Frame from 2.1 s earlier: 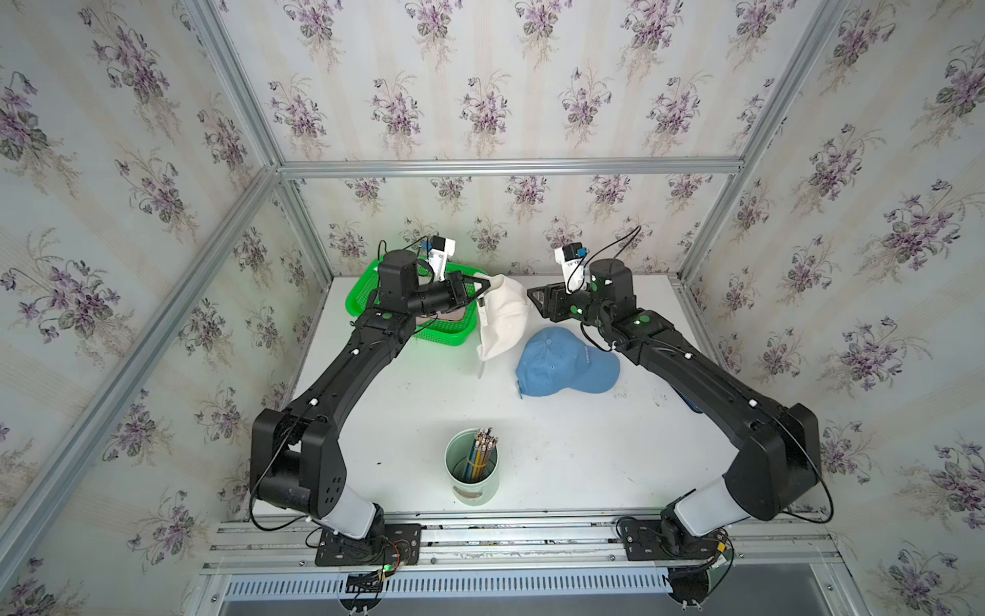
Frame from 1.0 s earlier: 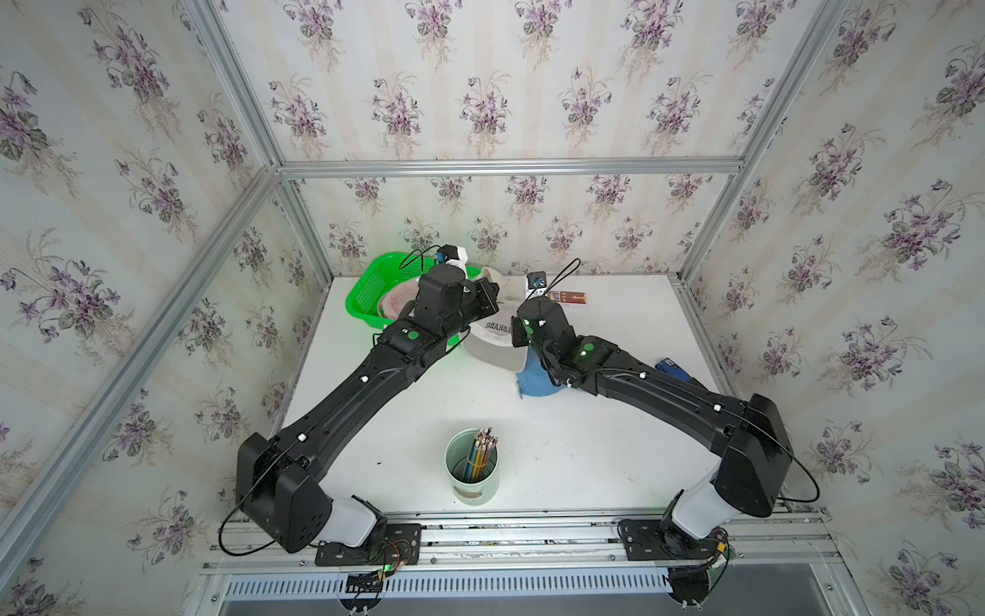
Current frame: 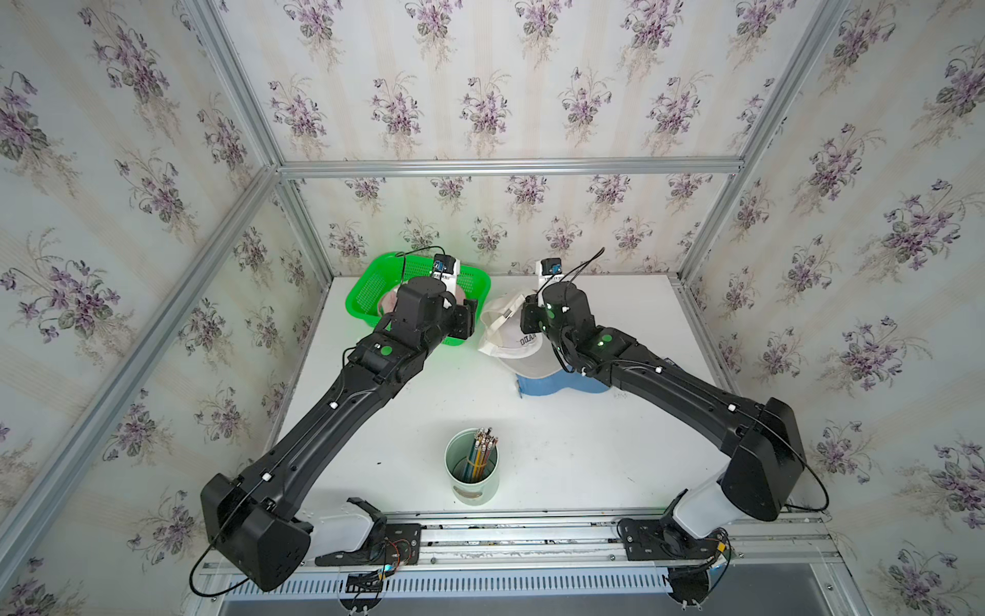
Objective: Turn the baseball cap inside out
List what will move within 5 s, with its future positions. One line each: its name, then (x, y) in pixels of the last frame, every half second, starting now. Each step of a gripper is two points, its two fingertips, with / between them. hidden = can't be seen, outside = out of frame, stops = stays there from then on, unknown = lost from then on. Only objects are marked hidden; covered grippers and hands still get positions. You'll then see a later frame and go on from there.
white baseball cap: (519, 336) (512, 319) (507, 319) (499, 323) (500, 335) (502, 345) (498, 348) (485, 343) (478, 337) stops
robot's left gripper: (450, 297)/(476, 302) (454, 328)/(483, 342) (454, 309)/(471, 317) (463, 301)/(465, 301) (474, 321)/(476, 321) (479, 318)/(481, 318) (489, 329)/(490, 329) (480, 334)/(482, 334) (456, 321)/(458, 321) (464, 313)/(465, 313) (477, 319)/(478, 320)
robot's right gripper: (527, 297)/(529, 297) (520, 278)/(522, 278) (511, 284)/(513, 284) (522, 298)/(526, 298) (530, 327)/(549, 322) (520, 335)/(520, 335) (498, 314)/(499, 313) (473, 292)/(474, 291) (481, 307)/(491, 303) (504, 330)/(520, 321) (498, 328)/(520, 314)

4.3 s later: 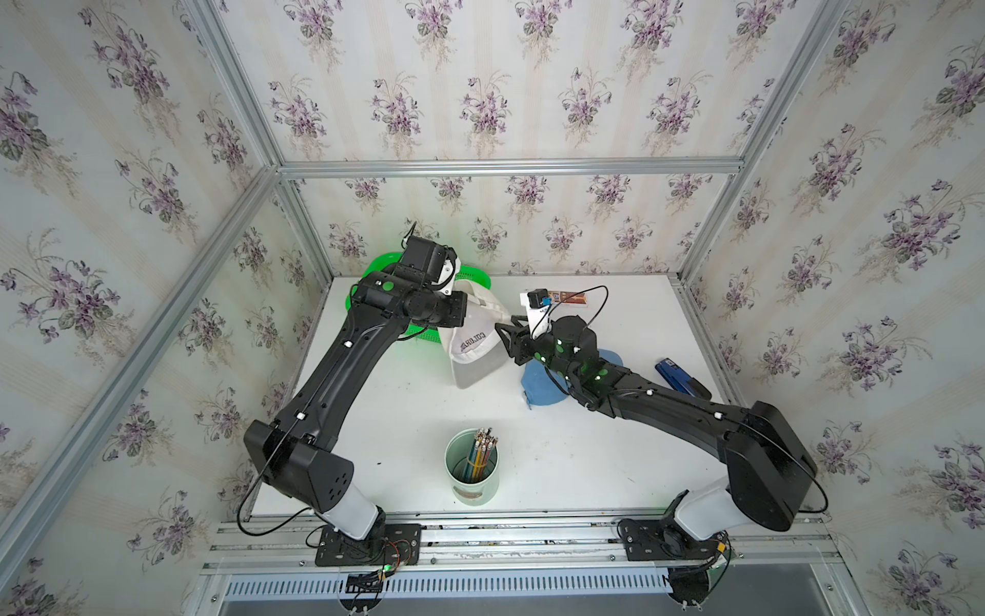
robot's left gripper: (460, 313)/(462, 313) (471, 318)/(472, 318) (474, 319)/(476, 319) (470, 318)/(472, 319) (475, 322)/(477, 323) (442, 311)/(444, 311) (429, 306)/(432, 308) (445, 307)/(446, 308) (445, 305)/(446, 305) (452, 304)/(453, 305) (468, 304)/(470, 304)
robot's right gripper: (496, 325)/(511, 318) (502, 332)/(523, 320) (498, 320)/(521, 306) (507, 337)/(531, 320) (493, 313)/(511, 300) (487, 305)/(490, 303) (498, 306)/(500, 305) (494, 317)/(508, 311) (513, 344)/(531, 334) (476, 346)/(478, 345) (460, 335)/(461, 334)

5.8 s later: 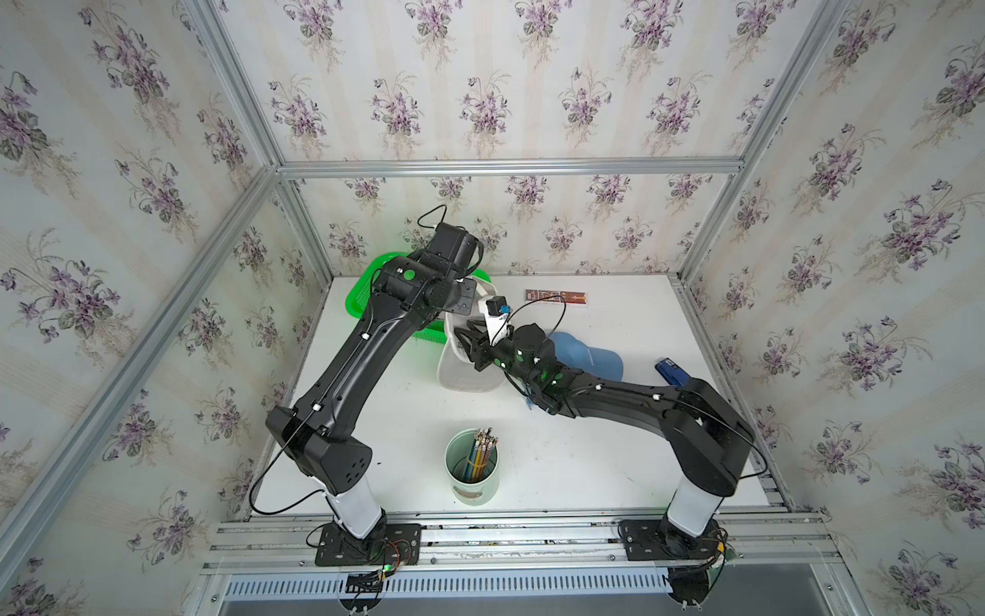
white baseball cap: (473, 337) (472, 336) (472, 335) (475, 337) (478, 330) (484, 315) (479, 295) (483, 289) (487, 286) (482, 285) (465, 281)
robot's left gripper: (454, 294)/(456, 294) (456, 293)/(458, 294) (457, 297)/(459, 298) (455, 303)/(457, 303) (448, 301)/(461, 305) (428, 303)/(455, 309) (425, 324)/(455, 330) (427, 330)/(456, 340) (444, 325)/(465, 339) (459, 322)/(464, 326) (451, 320)/(453, 321)
robot's right gripper: (455, 330)/(467, 323) (485, 333)/(505, 323) (493, 325)/(518, 315) (500, 300)/(504, 298) (498, 292)/(502, 290) (493, 276)/(497, 275) (495, 257)/(498, 257) (502, 249)/(505, 249) (504, 245)/(508, 244) (499, 243)/(502, 243) (506, 256)/(524, 255)

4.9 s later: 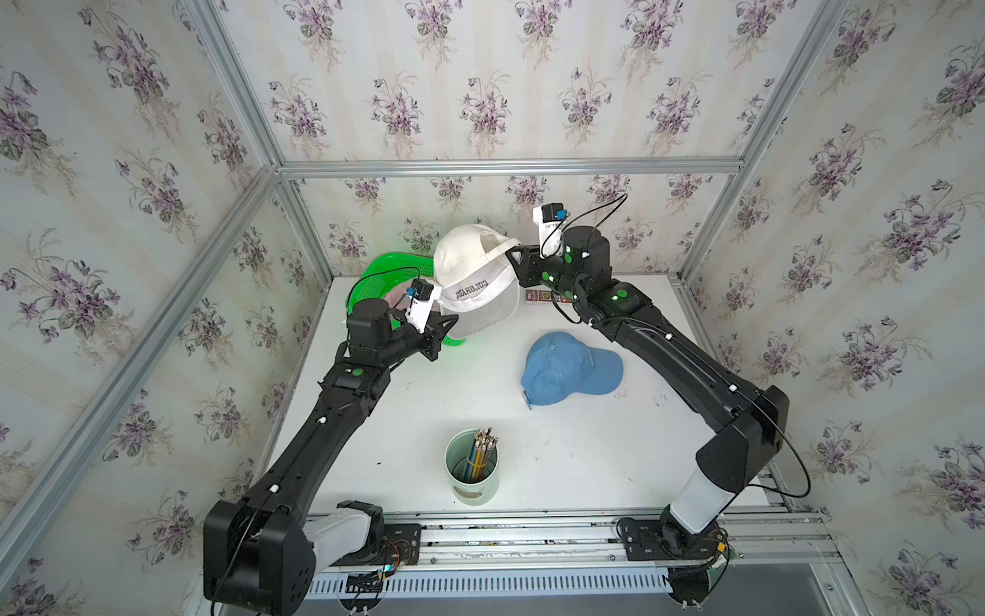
white baseball cap: (476, 279) (421, 292) (362, 305) (348, 326) (363, 346) (339, 354) (351, 360) (363, 369) (370, 387) stops
robot's left gripper: (457, 317)/(458, 318) (401, 338)/(402, 339) (352, 350)/(353, 350) (352, 371)/(353, 372) (367, 388)/(369, 388) (350, 391)/(351, 391) (354, 393)/(364, 396) (375, 392)/(396, 398) (395, 368)/(427, 365) (366, 335)/(406, 324) (406, 298)/(431, 284)
robot's right gripper: (507, 250)/(516, 249) (502, 267)/(524, 265) (504, 277)/(526, 275) (503, 274)/(525, 271) (499, 270)/(521, 265) (480, 261)/(503, 254) (478, 261)/(502, 253) (480, 260)/(504, 253) (476, 252)/(501, 245) (469, 282)/(494, 274) (485, 309)/(510, 302)

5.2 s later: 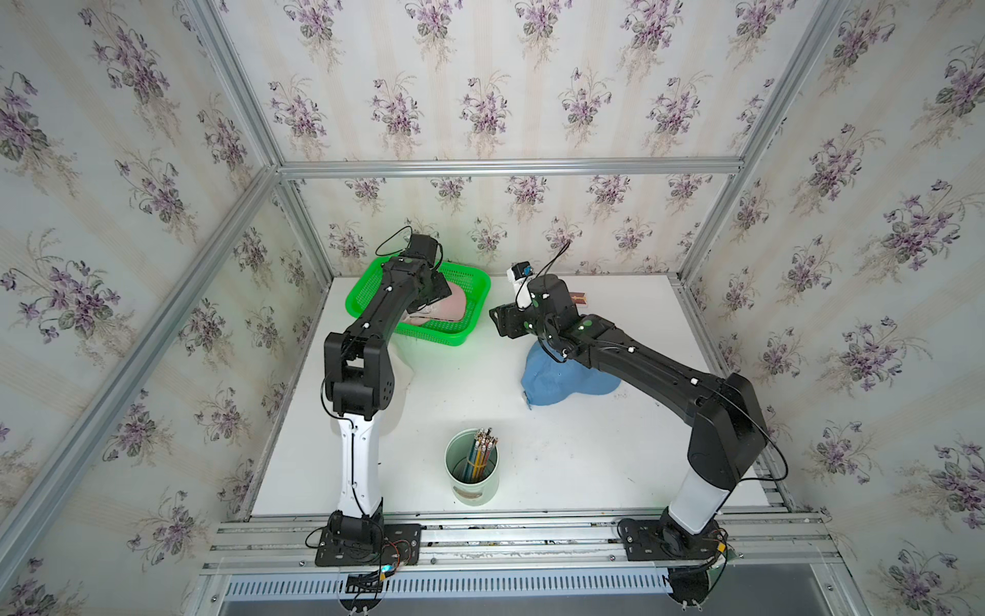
pink baseball cap: (423, 302) (428, 307) (431, 311) (430, 312) (426, 313) (426, 314) (429, 299) (440, 302) (447, 305) (453, 306) (461, 307)
robot's left gripper: (419, 304)/(443, 293) (438, 334)/(464, 326) (437, 313)/(465, 303) (425, 318)/(448, 310) (433, 322)/(446, 317) (440, 321)/(441, 320) (438, 297)/(438, 297) (448, 299)/(449, 298) (453, 303)/(454, 302) (462, 304)/(463, 303) (436, 281)/(466, 276)
robot's right gripper: (491, 312)/(516, 305) (493, 307)/(519, 300) (499, 303)/(524, 296) (501, 307)/(526, 300) (498, 306)/(523, 300) (501, 309)/(525, 303) (500, 311)/(524, 305) (485, 292)/(507, 292) (466, 289)/(484, 292) (469, 292)/(475, 293) (474, 285)/(476, 285)

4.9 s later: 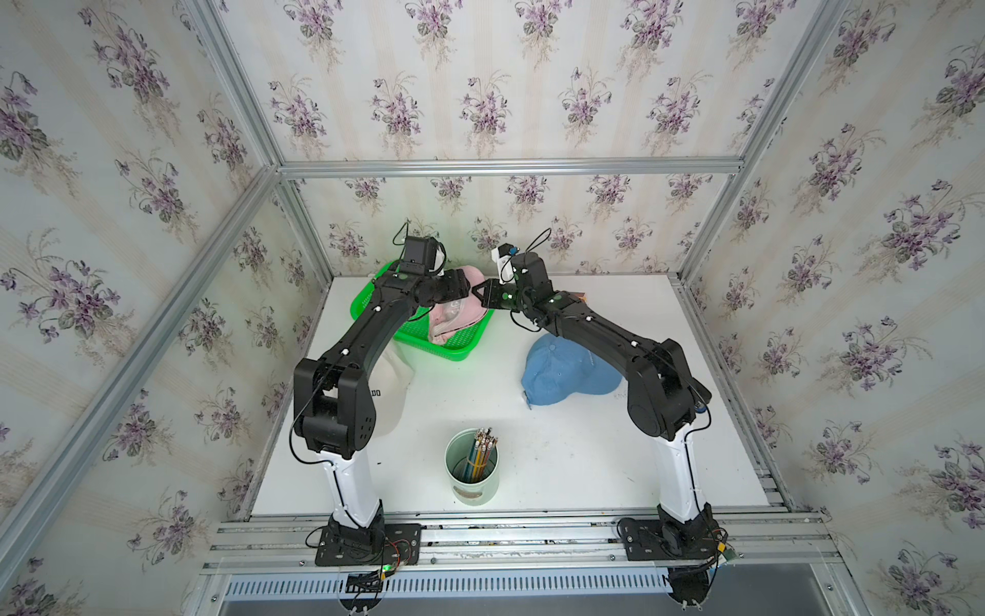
pink baseball cap: (457, 305) (475, 316) (499, 322) (511, 330) (510, 321) (508, 299) (514, 278) (523, 285) (505, 288) (489, 280) (496, 279)
robot's left gripper: (445, 291)/(469, 285) (408, 279)/(447, 292) (448, 268)/(474, 306) (482, 282)/(495, 310) (494, 307)/(495, 310) (489, 287)/(491, 288) (483, 267)/(485, 267) (494, 285)/(496, 284) (474, 286)/(476, 285) (458, 280)/(461, 279) (464, 277)/(466, 276)
robot's right gripper: (472, 289)/(475, 290) (481, 291)/(484, 289) (513, 297)/(515, 294) (516, 312)/(518, 309) (515, 312)/(516, 308) (547, 283)/(572, 265) (530, 325)/(538, 318) (512, 297)/(521, 292) (508, 303)/(528, 291) (534, 326)/(555, 317) (523, 317)/(542, 314)

